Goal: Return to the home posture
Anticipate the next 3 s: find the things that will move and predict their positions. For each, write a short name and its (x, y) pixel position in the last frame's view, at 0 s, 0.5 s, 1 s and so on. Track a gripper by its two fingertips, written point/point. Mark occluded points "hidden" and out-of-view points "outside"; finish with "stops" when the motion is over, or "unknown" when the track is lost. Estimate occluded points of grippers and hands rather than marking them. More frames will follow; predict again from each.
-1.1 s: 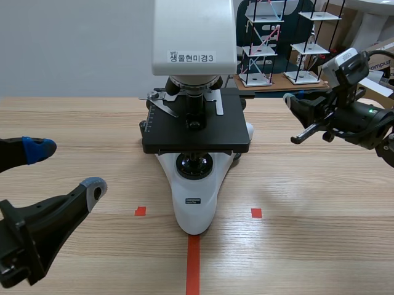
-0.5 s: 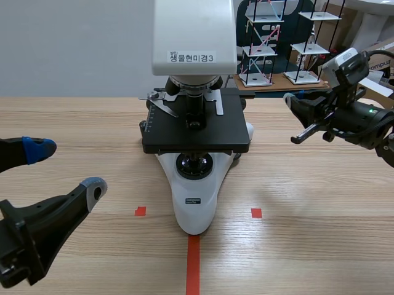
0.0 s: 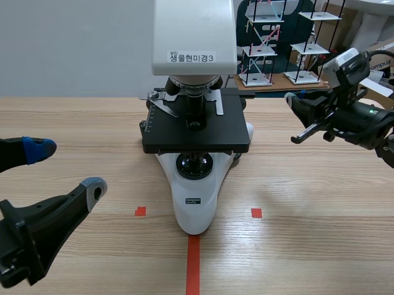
robot's right gripper: (294, 95)/(294, 95) (288, 124)/(314, 110) (268, 151)/(316, 121) (255, 217)/(307, 175) stops

